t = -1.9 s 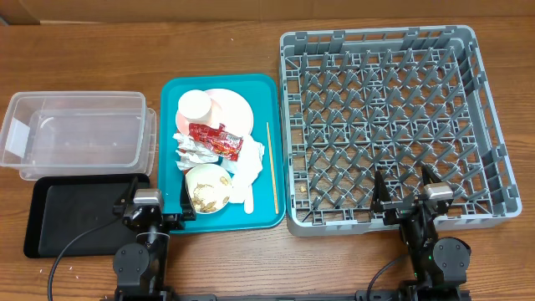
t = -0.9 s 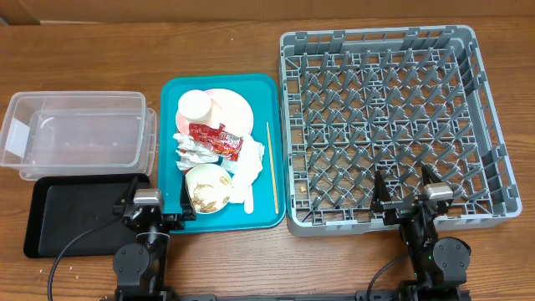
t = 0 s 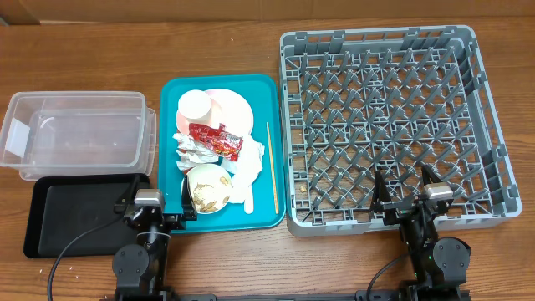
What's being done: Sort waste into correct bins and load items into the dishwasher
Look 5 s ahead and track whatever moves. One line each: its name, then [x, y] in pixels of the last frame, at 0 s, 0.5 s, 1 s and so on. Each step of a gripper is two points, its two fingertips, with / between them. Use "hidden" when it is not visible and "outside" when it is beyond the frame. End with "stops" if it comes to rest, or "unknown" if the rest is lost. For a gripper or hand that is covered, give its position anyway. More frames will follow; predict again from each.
red snack wrapper: [216, 140] [216, 140] [216, 140] [216, 140] [216, 140] [217, 139] [221, 131] [184, 116] [112, 106] [80, 123] [55, 136]
robot's left gripper: [139, 176]/[185, 176] [138, 172]/[188, 178] [131, 148]/[183, 154] [162, 124]/[205, 128] [179, 131]/[201, 131] [186, 127]/[206, 128] [202, 133]/[202, 133] [188, 104]/[188, 104] [50, 128]/[51, 128] [27, 143]/[29, 140] [20, 142]/[47, 107]

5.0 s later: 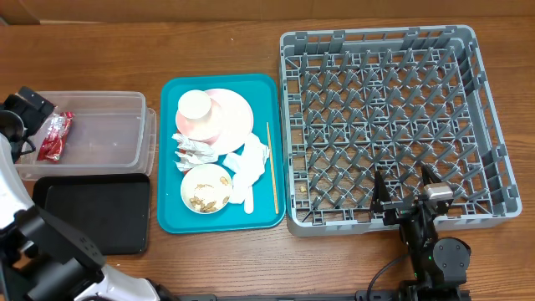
white paper napkin: [247, 166] [247, 166] [246, 168] [246, 169] [246, 163] [246, 154] [200, 125] [114, 135] [84, 143] [88, 147] [88, 147]
robot's left gripper: [20, 142]/[47, 107] [148, 118]/[183, 108] [242, 147]/[259, 150] [246, 149]/[267, 152] [247, 156]/[265, 157] [254, 157]/[254, 157] [212, 99]/[212, 99] [87, 101]/[87, 101] [56, 137]/[85, 110] [96, 129]/[132, 107] [179, 135]/[220, 130]

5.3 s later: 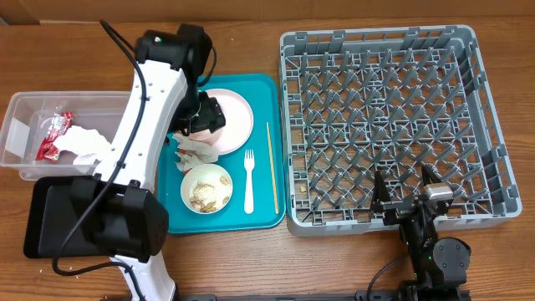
crumpled white napkin: [194, 152] [194, 152] [194, 152] [194, 152] [194, 150] [192, 138] [189, 127] [121, 117] [110, 131] [115, 145] [115, 145]
robot's left gripper: [169, 144]/[210, 132] [182, 167]/[219, 152] [186, 163]/[219, 150] [183, 161]/[218, 147] [187, 156]/[214, 146] [198, 152]/[199, 151] [195, 135]/[195, 135] [116, 108]/[116, 108] [112, 124]/[115, 122] [115, 124]/[138, 109] [181, 119]/[211, 113]

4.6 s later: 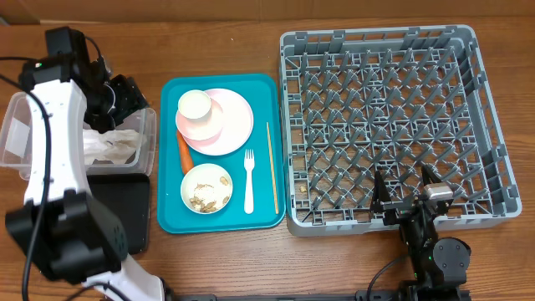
white bowl: [206, 188] [206, 188] [206, 188] [206, 188] [206, 188] [206, 188] [206, 188] [206, 188] [206, 185] [205, 183] [196, 166]
rice and peanut leftovers: [206, 195] [206, 195] [206, 195] hidden hidden [206, 195] [206, 195] [206, 195] [206, 192] [205, 190] [196, 174]
robot's left gripper: [125, 120]/[148, 105] [200, 127]/[231, 125] [244, 166]/[274, 170] [259, 169]/[289, 174] [256, 180]/[285, 185] [225, 174]/[251, 176] [227, 177]/[248, 178] [228, 180]/[241, 180] [230, 182]/[238, 182] [231, 184]/[231, 184] [238, 160]/[238, 160]

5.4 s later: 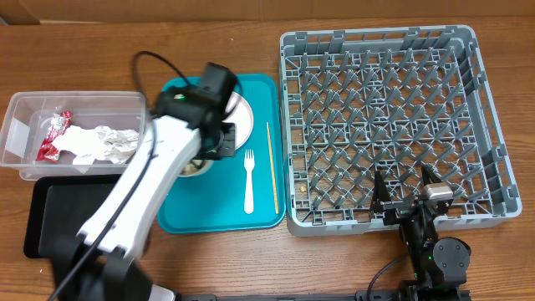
white bowl: [189, 152] [113, 163] [100, 205] [98, 193] [95, 183] [95, 180] [95, 176] stops
rice and peanut leftovers: [189, 160] [111, 171] [99, 213] [97, 213] [96, 213] [100, 215] [103, 217] stops
robot's left gripper: [213, 150]/[213, 150] [125, 145]/[125, 145] [111, 185]/[111, 185] [109, 178]/[109, 178] [95, 175]/[95, 175] [100, 171]/[100, 171] [100, 172]/[100, 171] [93, 172]/[93, 172] stops

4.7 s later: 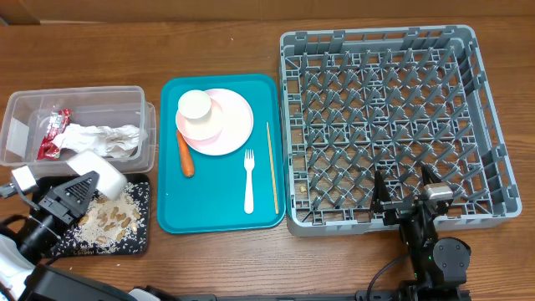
white bowl: [98, 174] [99, 174] [102, 169] [128, 148] [180, 159] [214, 178] [218, 183] [217, 188] stops
robot's left gripper: [96, 173]/[96, 173] [93, 171]/[93, 171] [96, 172]/[96, 172] [132, 141]/[133, 141] [195, 155]/[196, 155] [243, 176]/[243, 176] [240, 186]/[241, 186] [240, 189]/[240, 189] [235, 191]/[245, 192] [218, 148]/[220, 148] [181, 154]/[181, 154]

